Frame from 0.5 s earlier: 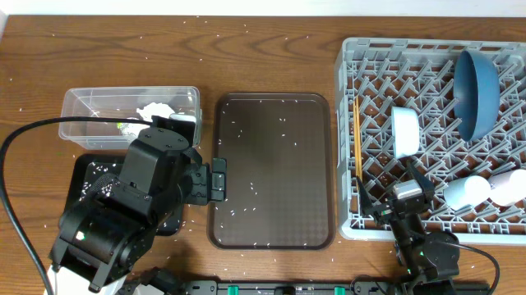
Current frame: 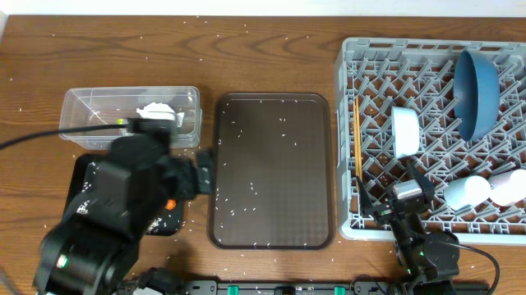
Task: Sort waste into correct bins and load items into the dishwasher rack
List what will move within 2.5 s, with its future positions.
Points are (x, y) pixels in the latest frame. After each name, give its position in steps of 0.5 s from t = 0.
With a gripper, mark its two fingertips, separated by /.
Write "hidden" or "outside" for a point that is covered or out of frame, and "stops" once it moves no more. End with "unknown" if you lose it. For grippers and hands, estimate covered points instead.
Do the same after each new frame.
left gripper: (136, 131)/(191, 146) (113, 148)/(170, 147) (125, 153)/(179, 154) (138, 158)/(188, 160) (144, 162)/(192, 164) (146, 164)/(192, 166)

